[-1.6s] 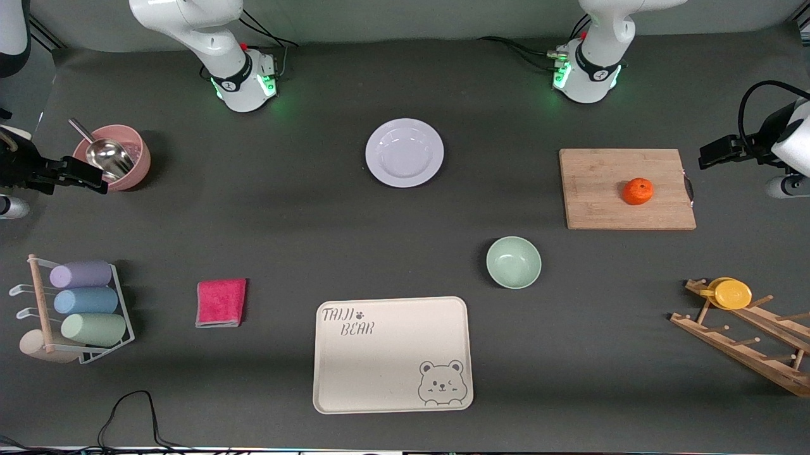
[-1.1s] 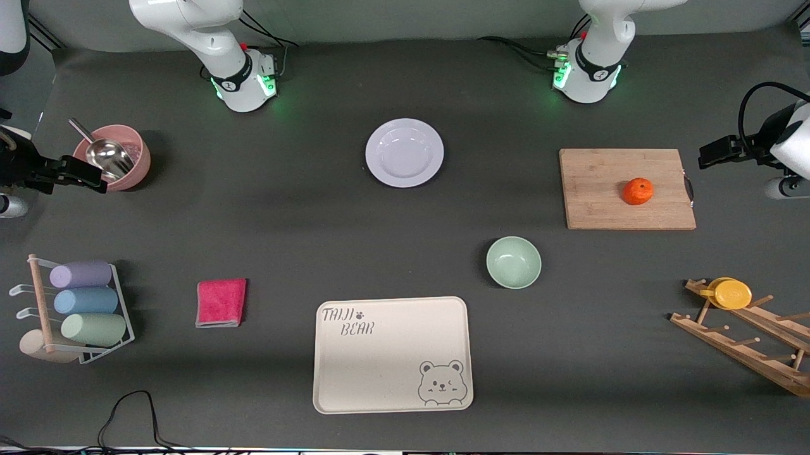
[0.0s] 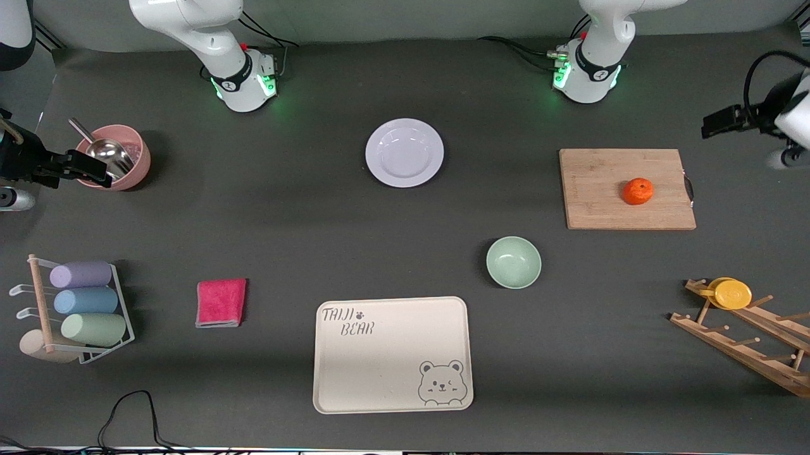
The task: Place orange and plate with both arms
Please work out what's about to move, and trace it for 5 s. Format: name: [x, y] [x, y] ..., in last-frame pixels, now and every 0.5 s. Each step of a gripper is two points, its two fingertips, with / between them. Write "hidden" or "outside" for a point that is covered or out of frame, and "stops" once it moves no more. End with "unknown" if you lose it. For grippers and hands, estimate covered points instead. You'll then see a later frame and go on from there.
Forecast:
orange: [638, 191] [638, 191] [638, 191] [638, 191] [638, 191] [638, 191] [651, 185] [682, 162] [653, 146] [580, 143] [504, 138]
robot's left gripper: [706, 132]/[760, 127] [714, 82]/[766, 74] [667, 150]/[708, 146] [635, 175]/[670, 172] [623, 189]/[656, 187] [623, 193]/[647, 192] [630, 191]/[655, 190] [667, 160]/[700, 159] [658, 138]/[695, 138] [530, 154]/[563, 149] [442, 151]/[470, 144]
robot's right gripper: [60, 184]/[108, 183] [101, 180]/[146, 178] [185, 170]/[224, 166] [252, 150]/[288, 143] [282, 139]/[306, 127] [294, 149]/[304, 133] [316, 168]/[320, 151] [326, 177]/[328, 161] stops

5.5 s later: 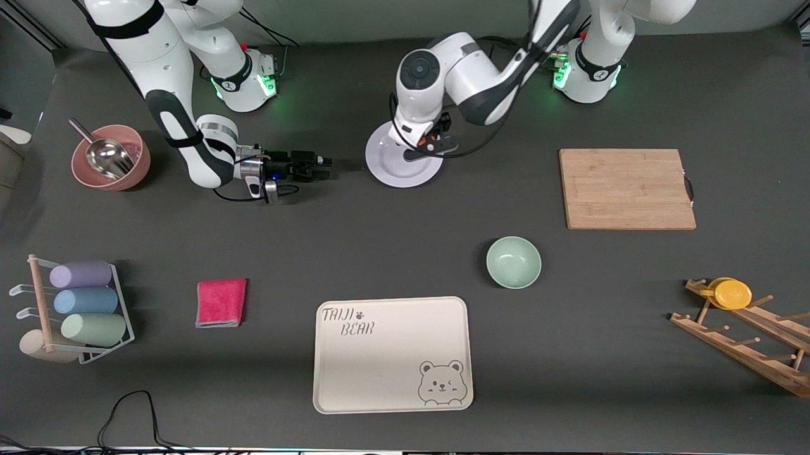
orange: [428, 134] hidden hidden hidden [414, 153] stops
robot's left gripper: [408, 142]/[432, 135] [400, 149]/[421, 142] [397, 155]/[422, 145] [398, 160]/[428, 147] [442, 171]/[477, 159] [554, 186]/[597, 177] [662, 190]/[710, 182] [700, 188]/[751, 180] [689, 187]/[739, 180] [684, 191]/[734, 184] [678, 190]/[728, 185]
robot's right gripper: [330, 174]/[333, 163] [334, 172]/[336, 166] [335, 172]/[336, 166] [335, 172]/[336, 166] [336, 170]/[338, 163] [342, 165]/[343, 158] [356, 159]/[357, 151] [369, 158]/[370, 150] [375, 158]/[377, 153] [377, 157]/[377, 156] [372, 161]/[372, 160]

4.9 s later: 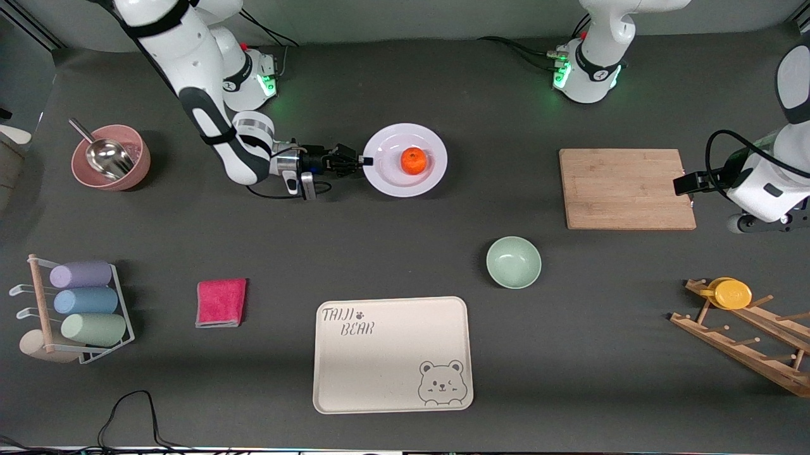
orange: [414, 161] [404, 150] [397, 212] [399, 298] [394, 354] stops
pale lavender plate: [405, 161] [394, 149] [387, 212] [387, 297] [384, 350] stops
robot's left gripper: [679, 190]/[729, 185] [680, 189]/[731, 184] [673, 184]/[725, 181] [672, 182]/[725, 179] [671, 173]/[724, 170] [688, 159]/[743, 154] [688, 157]/[741, 152] [679, 158]/[732, 154] [684, 154]/[737, 150] [690, 152]/[743, 147] [691, 149]/[745, 144]
robot's right gripper: [374, 162]/[374, 162] [360, 152]/[360, 151] [351, 206]/[351, 206] [346, 295]/[346, 294] [344, 346]/[344, 346] [352, 344]/[352, 344] [355, 342]/[355, 342] [352, 341]/[355, 341] [339, 345]/[345, 344] [303, 341]/[317, 343] [228, 297]/[257, 294]

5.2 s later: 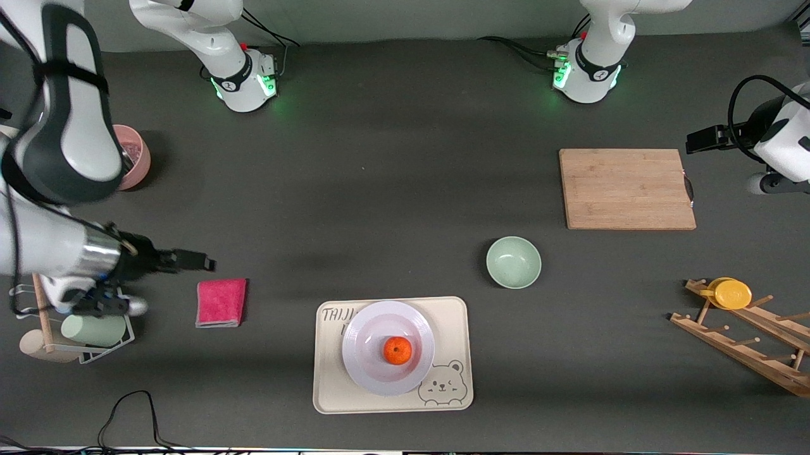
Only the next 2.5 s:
robot's left gripper: [690, 148]/[744, 144] [687, 145]/[741, 141] [658, 145]/[712, 145] [638, 147]/[689, 148] [647, 154]/[700, 153] [696, 129]/[750, 122]
robot's right gripper: [180, 270]/[215, 268] [102, 210]/[146, 210] [60, 194]/[107, 196] [53, 201]/[102, 203] stops

